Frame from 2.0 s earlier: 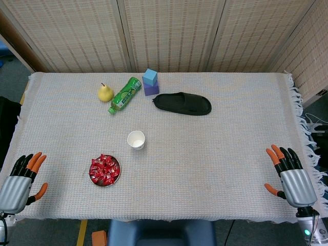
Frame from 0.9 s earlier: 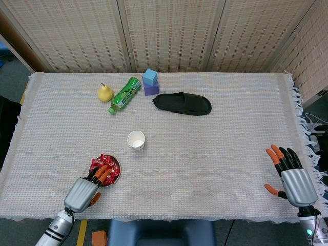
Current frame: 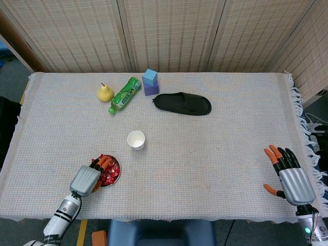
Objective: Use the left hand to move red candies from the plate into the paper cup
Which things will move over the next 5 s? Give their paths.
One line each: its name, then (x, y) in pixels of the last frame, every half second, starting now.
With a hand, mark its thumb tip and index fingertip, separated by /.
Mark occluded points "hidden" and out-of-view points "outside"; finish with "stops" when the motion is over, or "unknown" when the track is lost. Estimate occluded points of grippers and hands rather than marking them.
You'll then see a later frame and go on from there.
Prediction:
red wrapped candy: hidden hidden hidden hidden hidden hidden (104, 172) (104, 169) (108, 165) (117, 155) (134, 146)
red wrapped candy: (108, 180) (109, 180) (109, 182) (109, 182) (109, 182) (114, 186) (113, 187) (112, 187) stops
red wrapped candy: (114, 173) (114, 173) (114, 175) (116, 179) (122, 180) stops
red wrapped candy: (108, 170) hidden hidden (109, 174) (109, 174) (109, 175) stops
left robot hand: (100, 181)/(111, 158) (102, 182)/(113, 161) (104, 181)/(112, 166) (104, 179)/(110, 167) (105, 177)/(109, 167) (106, 177)/(108, 169) (104, 174)/(106, 168) (105, 172)/(106, 165) (107, 167)/(108, 160) (117, 157)/(118, 151) (134, 147)/(136, 141)

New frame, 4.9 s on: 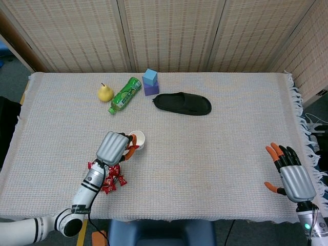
red wrapped candy: (133, 147) (137, 139) (138, 142) stops
left robot hand: (134, 149)/(135, 143) (137, 141)/(139, 134) (137, 142)/(143, 131) (133, 161)/(142, 144) (111, 189)/(120, 170) (92, 203)/(99, 183) (93, 204)/(99, 185) (98, 197)/(106, 180) (98, 196)/(105, 180) (98, 195)/(105, 182) (98, 195)/(105, 183)
right robot hand: (265, 182)/(266, 147) (270, 182)/(272, 146) (270, 182)/(273, 146) (269, 184)/(272, 149) (267, 189)/(268, 153) (264, 192)/(263, 157) (261, 193)/(259, 158) stops

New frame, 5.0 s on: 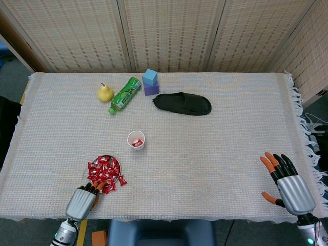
metal plate of red candies: (105, 171) (104, 170) (112, 174) stops
red wrapped candy: (101, 190) hidden hidden hidden (105, 171) (135, 146) (144, 137) (138, 140) stops
left robot hand: (98, 195)/(105, 183) (102, 195)/(107, 186) (102, 194)/(106, 185) (101, 192)/(103, 184) (107, 174)/(109, 165) (136, 150)/(139, 141) (143, 141)/(147, 131) (139, 139)/(144, 124) (137, 158)/(147, 141) (116, 194)/(124, 179) (107, 204)/(114, 191)
right robot hand: (262, 193)/(260, 157) (263, 192)/(262, 157) (262, 193)/(260, 157) (262, 193)/(260, 157) (264, 189)/(264, 153) (269, 184)/(272, 148) (271, 182)/(274, 146) (271, 183)/(274, 147) (269, 185)/(272, 149) (265, 193)/(265, 157) (264, 196)/(263, 159)

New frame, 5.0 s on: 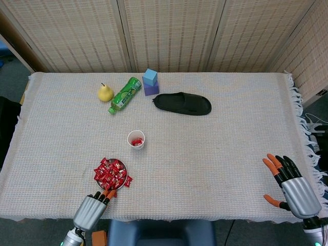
red wrapped candy: (111, 194) hidden (113, 194) hidden (113, 173) (129, 153) (140, 139) hidden (135, 143) stops
left robot hand: (107, 204)/(114, 191) (111, 201)/(118, 191) (112, 199)/(117, 191) (111, 198)/(114, 191) (112, 184)/(115, 176) (130, 155)/(132, 146) (140, 140)/(144, 130) (139, 147)/(146, 133) (124, 185)/(133, 172) (124, 192)/(133, 181) (128, 188)/(138, 178)
right robot hand: (264, 196)/(263, 159) (264, 196)/(262, 160) (264, 195)/(263, 159) (264, 195)/(263, 159) (265, 193)/(265, 157) (269, 188)/(272, 152) (272, 186)/(276, 149) (271, 187)/(275, 150) (267, 193)/(268, 157) (266, 197)/(266, 161) (267, 197)/(267, 160)

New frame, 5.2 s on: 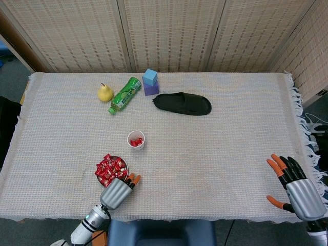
left robot hand: (129, 186)/(140, 176) (130, 185)/(138, 177) (130, 185)/(137, 178) (136, 168)/(142, 159) (139, 148)/(145, 138) (136, 142)/(143, 131) (129, 155)/(138, 141) (105, 186)/(114, 166) (105, 184)/(114, 164) (104, 183)/(113, 166) (105, 182)/(111, 171)
right robot hand: (268, 196)/(268, 160) (267, 196)/(267, 160) (266, 196)/(266, 159) (267, 193)/(268, 157) (269, 190)/(271, 153) (271, 188)/(274, 151) (269, 190)/(270, 154) (265, 193)/(265, 157) stops

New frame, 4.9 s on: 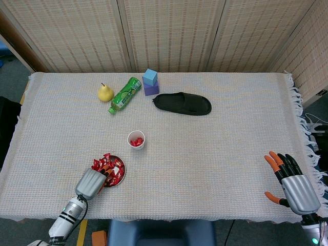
red wrapped candy: (109, 178) (108, 178) (107, 178) (106, 178) (110, 171) (137, 147) (141, 139) (139, 139) hidden (134, 137) (134, 137)
left robot hand: (105, 182)/(111, 171) (105, 182)/(110, 173) (105, 181)/(108, 175) (105, 181)/(107, 174) (110, 174)/(113, 166) (135, 151)/(140, 142) (139, 142)/(144, 133) (138, 142)/(144, 131) (133, 148)/(142, 133) (106, 171)/(115, 150) (100, 180)/(111, 159)

